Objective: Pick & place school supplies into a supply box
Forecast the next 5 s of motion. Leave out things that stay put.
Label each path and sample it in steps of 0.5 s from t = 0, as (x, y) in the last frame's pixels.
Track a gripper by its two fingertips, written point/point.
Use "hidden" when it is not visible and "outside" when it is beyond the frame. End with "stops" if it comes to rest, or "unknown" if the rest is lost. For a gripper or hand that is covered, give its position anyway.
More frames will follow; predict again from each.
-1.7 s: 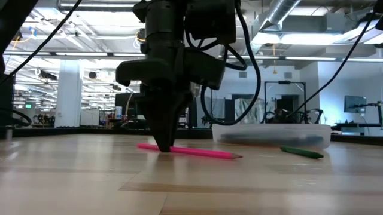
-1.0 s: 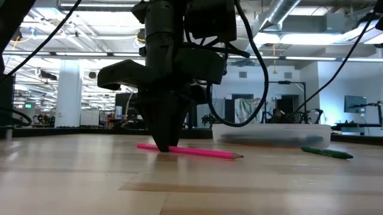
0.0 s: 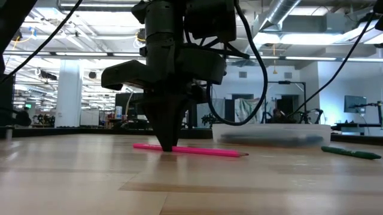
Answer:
pink pencil: (190, 150) (208, 136) (227, 120) (250, 98) (259, 99) hidden hidden hidden hidden hidden hidden
robot's left gripper: (167, 163)/(166, 163) (187, 143)/(186, 144) (212, 119)/(212, 119) (245, 97)/(245, 97) (254, 99)/(254, 99) (249, 111)/(250, 111) (241, 98)/(242, 98) (220, 47)/(218, 42) (209, 38)/(207, 33) stops
robot's right gripper: (379, 15)/(381, 29) (379, 15)/(380, 29) (379, 15)/(380, 29) (370, 19)/(372, 32) (355, 26)/(359, 37) (360, 21)/(363, 34) (375, 55)/outside (374, 93)/outside (374, 140)/outside (355, 148)/(371, 149) (366, 161)/(377, 161)

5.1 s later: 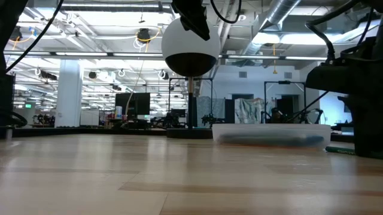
green crayon: (356, 153) (359, 153) (378, 157) (357, 135) (335, 113) (313, 97) (288, 104) hidden hidden hidden hidden
robot's left gripper: (209, 38)/(208, 33) (187, 46)/(184, 41) (146, 106)/(142, 103) (142, 137)/(138, 135) (152, 135)/(148, 134) (155, 127)/(150, 125) (152, 100)/(149, 99) (132, 107)/(130, 106) (133, 103)/(131, 102) stops
robot's right gripper: (369, 162)/(376, 162) outside outside outside outside (310, 99)/(310, 99) (276, 106)/(277, 106) (271, 110)/(274, 108) (264, 110)/(266, 109) (267, 114)/(267, 114) (266, 117)/(266, 117)

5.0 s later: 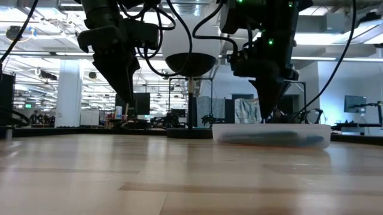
robot's left gripper: (131, 103)/(128, 102) (130, 103)/(127, 102) (130, 103)/(127, 101) (130, 98)/(128, 96) (138, 78)/(137, 75) (136, 71)/(136, 67) (128, 71)/(127, 68) (128, 71)/(126, 69) (128, 71)/(127, 69) (130, 71)/(129, 69) (125, 72)/(125, 70)
robot's right gripper: (266, 117)/(266, 117) (266, 117)/(266, 117) (274, 126)/(274, 126) (264, 123)/(264, 123) (239, 99)/(239, 99) (279, 114)/(279, 114) (279, 117)/(279, 117) (285, 130)/(285, 130) (280, 132)/(280, 132) (268, 123)/(268, 123) (258, 111)/(258, 111)

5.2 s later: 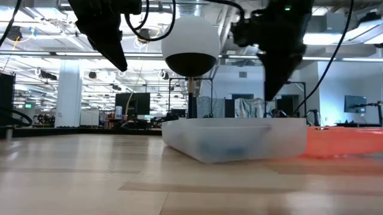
translucent supply box with orange lid: (275, 140) (275, 140) (275, 140) (260, 139) (221, 138) (182, 137) (159, 136) (159, 136) (159, 136) (155, 136) (137, 127)
robot's left gripper: (125, 70)/(124, 67) (115, 84)/(115, 80) (122, 92)/(122, 88) (125, 91)/(127, 86) (87, 108)/(87, 106) (52, 120)/(48, 120) (51, 139)/(46, 139) (47, 147)/(40, 148) (43, 147)/(35, 148) (32, 148)/(24, 147) (38, 149)/(29, 149)
robot's right gripper: (269, 100)/(269, 100) (317, 90)/(317, 90) (342, 106)/(342, 106) (351, 132)/(351, 132) (324, 134)/(324, 134) (297, 139)/(297, 139) (294, 134)/(294, 134) (302, 132)/(302, 132) (294, 145)/(292, 146) (266, 159)/(263, 159) (246, 127)/(244, 128)

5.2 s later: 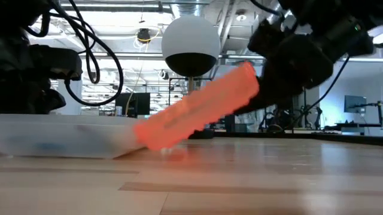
translucent supply box with orange lid: (126, 119) (113, 106) (113, 101) (117, 106) (126, 115) (135, 125) (146, 125) (172, 126) (171, 126) (169, 127) (167, 127)
robot's left gripper: (42, 150)/(34, 150) (50, 151)/(42, 151) (66, 148)/(60, 148) (82, 147)/(78, 147) (70, 143)/(69, 144) (95, 126)/(96, 126) (116, 122)/(117, 121) (128, 135)/(129, 133) (136, 129)/(139, 127) (137, 129)/(139, 126) (138, 125)/(140, 121)
robot's right gripper: (239, 111)/(237, 114) (213, 78)/(211, 81) (197, 72)/(196, 78) (164, 77)/(167, 83) (164, 82)/(168, 88) (149, 59)/(154, 68) (162, 80)/(167, 87) (165, 81)/(170, 89) (165, 79)/(169, 87) (165, 111)/(171, 117) (166, 116)/(172, 121)

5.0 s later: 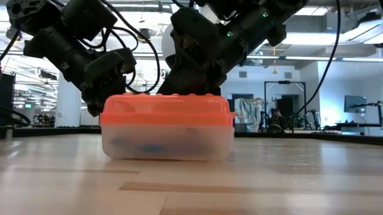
translucent supply box with orange lid: (167, 127) (172, 127) (177, 127) (177, 127) (177, 127) (179, 127) (186, 127) stops
robot's left gripper: (138, 125)/(140, 121) (139, 120)/(141, 116) (125, 124)/(125, 118) (129, 116)/(128, 110) (132, 112)/(132, 107) (128, 113)/(124, 108) (134, 131)/(130, 129) (117, 116)/(113, 111) outside outside (94, 28)/(90, 19)
robot's right gripper: (166, 116)/(172, 121) (169, 95)/(173, 100) (206, 66)/(206, 72) (249, 69)/(249, 72) (268, 61)/(268, 64) (270, 61)/(270, 64) (275, 59)/(275, 61) (282, 42)/(281, 47) outside outside (300, 3)/(295, 12)

